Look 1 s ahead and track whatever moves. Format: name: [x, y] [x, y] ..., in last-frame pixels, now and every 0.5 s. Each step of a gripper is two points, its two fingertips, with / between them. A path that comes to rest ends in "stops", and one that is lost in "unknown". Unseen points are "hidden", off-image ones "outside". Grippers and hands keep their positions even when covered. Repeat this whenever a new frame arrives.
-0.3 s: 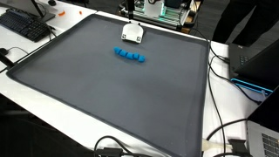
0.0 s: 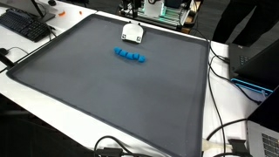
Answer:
gripper: [125, 11]/[135, 18] [126, 11]/[142, 16] [126, 11]/[144, 16]

